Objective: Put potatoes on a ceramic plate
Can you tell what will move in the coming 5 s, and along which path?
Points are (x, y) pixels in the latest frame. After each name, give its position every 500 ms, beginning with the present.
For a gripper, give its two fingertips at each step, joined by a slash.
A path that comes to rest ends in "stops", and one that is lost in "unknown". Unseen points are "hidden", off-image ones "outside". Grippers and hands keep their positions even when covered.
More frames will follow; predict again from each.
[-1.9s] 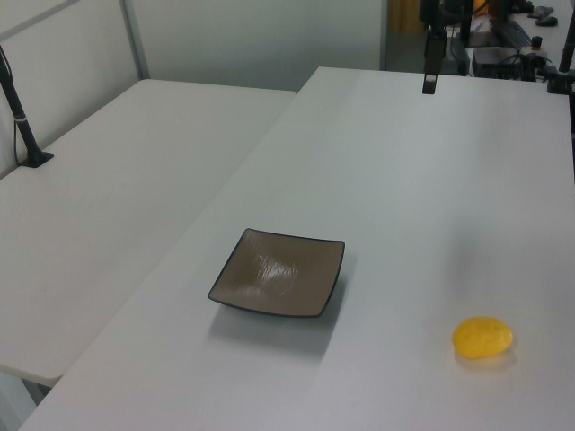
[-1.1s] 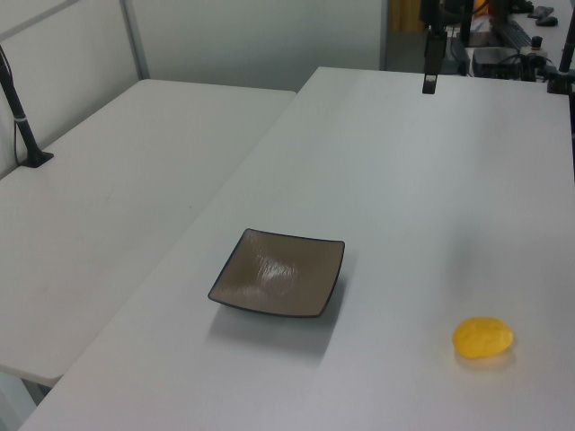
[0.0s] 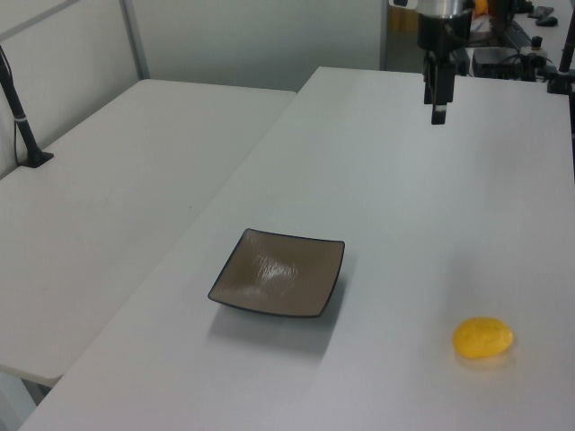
yellow potato: (482, 338) (482, 338) (482, 338) (482, 338) (482, 338) (482, 338) (482, 338) (482, 337) (483, 338) (459, 297) (415, 192)
gripper: (430, 104)/(436, 122) (462, 140)/(481, 164) (498, 193)/(526, 218) (504, 248)/(535, 278) (493, 274)/(521, 306) (485, 301)/(511, 336) (476, 313)/(501, 350) (477, 322)/(501, 359) (480, 334)/(497, 359) (458, 298)/(472, 322) (419, 199)/(424, 218)

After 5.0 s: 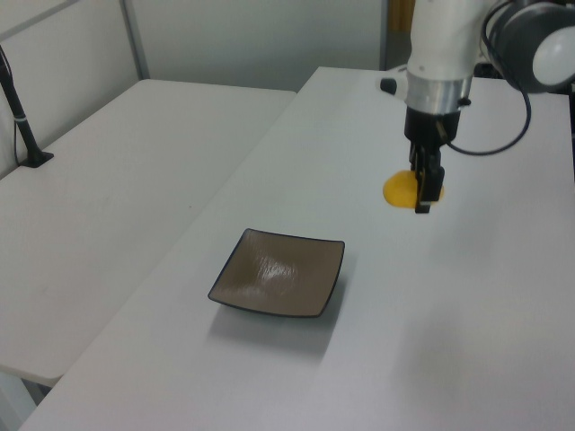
yellow potato: (413, 189) (383, 175) (336, 190) (291, 226) (284, 247) (279, 273) stops
gripper: (419, 197)/(423, 216) (395, 174)/(397, 191) (340, 191)/(335, 206) (299, 230)/(293, 245) (291, 250)/(284, 265) (294, 243)/(284, 267) (306, 198)/(294, 221) (384, 103)/(369, 122) (434, 64)/(415, 79) (445, 59)/(433, 74) (438, 55)/(434, 70)

